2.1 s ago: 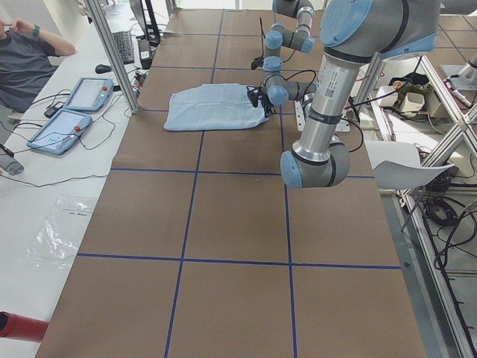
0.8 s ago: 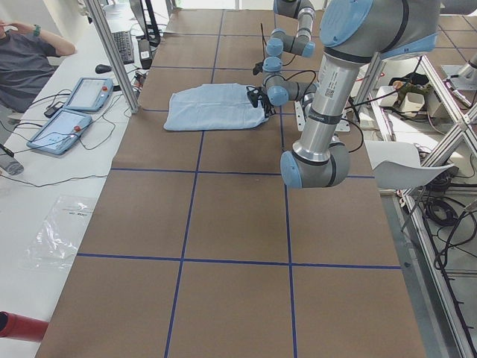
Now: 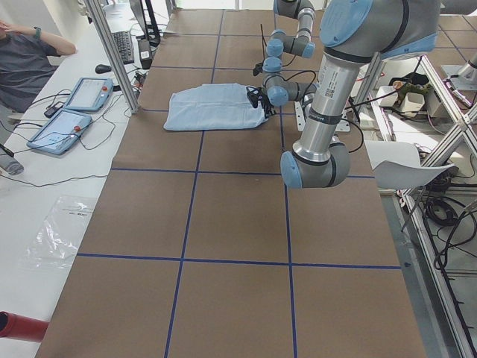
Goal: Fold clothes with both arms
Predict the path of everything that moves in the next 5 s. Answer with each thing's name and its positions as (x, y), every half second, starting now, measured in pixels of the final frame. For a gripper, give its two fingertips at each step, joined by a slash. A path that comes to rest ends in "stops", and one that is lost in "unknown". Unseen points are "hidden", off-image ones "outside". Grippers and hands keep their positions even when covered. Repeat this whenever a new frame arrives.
light blue garment: (215, 107) (216, 107) (216, 107) (221, 107) (239, 109) (238, 110) (236, 111) (232, 112) stops
robot's left gripper: (266, 118)/(266, 118) (266, 118)/(266, 118) (265, 118)/(265, 118) (270, 111)/(270, 111) (292, 101)/(292, 101) (287, 98)/(287, 98) (250, 102)/(250, 102) (224, 108)/(224, 108) (213, 112)/(213, 112) (210, 114)/(210, 114) (208, 117)/(206, 110)
robot's right gripper: (268, 101)/(273, 95) (269, 99)/(270, 98) (268, 97)/(268, 97) (270, 89)/(270, 89) (288, 76)/(288, 76) (278, 75)/(278, 75) (251, 75)/(251, 75) (230, 82)/(230, 82) (218, 85)/(218, 85) (214, 90)/(215, 89) (210, 92)/(213, 86)

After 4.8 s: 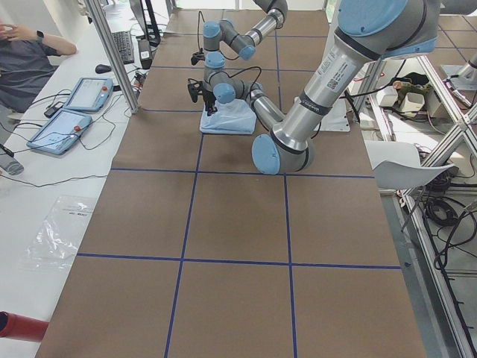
robot's left gripper: (209, 114)/(208, 113) (203, 125)/(200, 111) (199, 146)/(201, 130) (194, 189)/(202, 172) (199, 224)/(209, 203) (202, 244)/(210, 222) (209, 247)/(217, 224) (211, 258)/(219, 233) (216, 260)/(223, 234) stops
robot's right gripper: (212, 93)/(214, 89) (203, 82)/(206, 74) (202, 50)/(201, 43) (214, 23)/(211, 16) (226, 16)/(223, 9) (228, 12)/(225, 6) (234, 6)/(233, 0) (240, 10)/(240, 4) (240, 11)/(240, 5) (240, 5)/outside (242, 3)/outside

